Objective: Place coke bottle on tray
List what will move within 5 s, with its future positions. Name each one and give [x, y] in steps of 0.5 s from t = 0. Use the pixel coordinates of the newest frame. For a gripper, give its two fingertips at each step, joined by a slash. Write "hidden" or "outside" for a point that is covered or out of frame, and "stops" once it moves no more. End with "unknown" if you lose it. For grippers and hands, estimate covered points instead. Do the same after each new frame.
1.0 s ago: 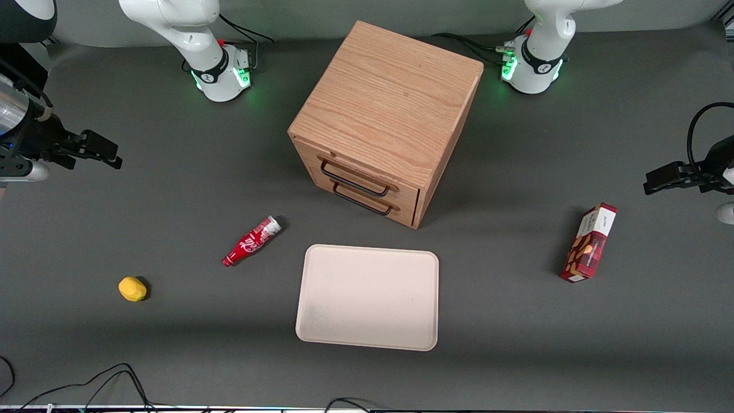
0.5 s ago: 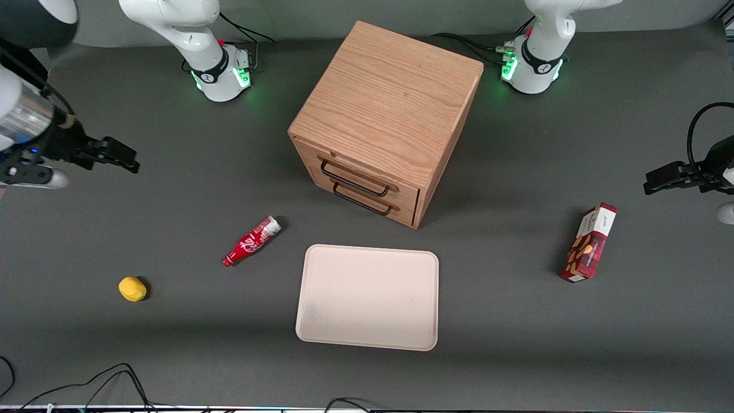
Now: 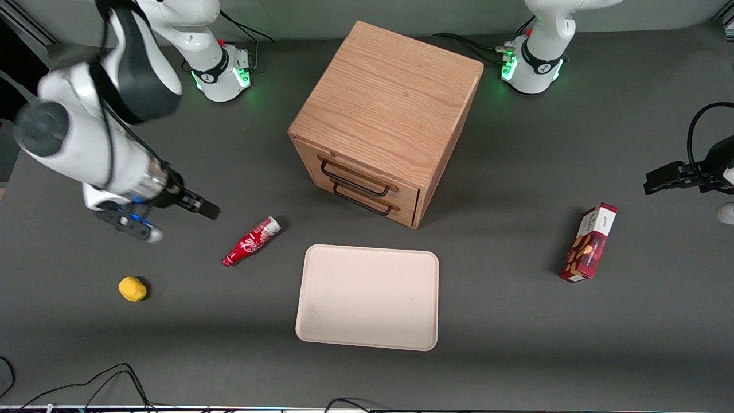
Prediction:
red coke bottle: [252, 241] [252, 241] [252, 241] [252, 242] [252, 243] [246, 249] [234, 263] [263, 276] [292, 288] [313, 293] [316, 294]
gripper: [187, 200]/[218, 215] [234, 217]/[254, 240] [243, 225]/[260, 249] [249, 228]/[265, 251] [254, 234]/[264, 247] [251, 240]/[260, 254] [225, 255]/[239, 268] [237, 272]/[257, 277] [286, 283]/[304, 285] [309, 286]/[326, 287] [307, 288]/[328, 291]

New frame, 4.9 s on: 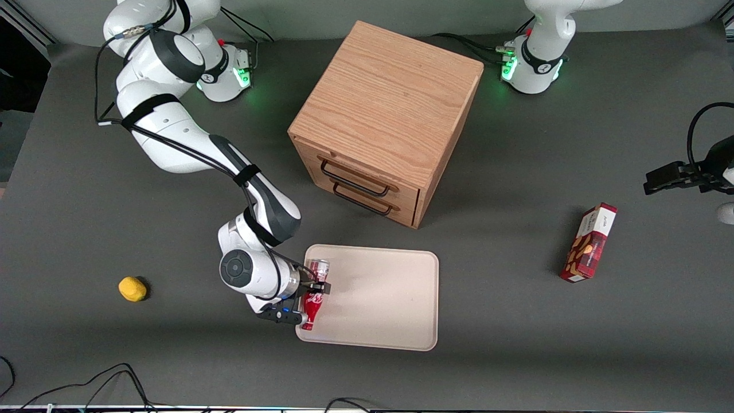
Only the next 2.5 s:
gripper: [308, 287]/[327, 290] [299, 292]/[327, 297] [226, 289]/[259, 295] [127, 239]/[167, 242] [100, 183]/[141, 185] [93, 170]/[134, 170]

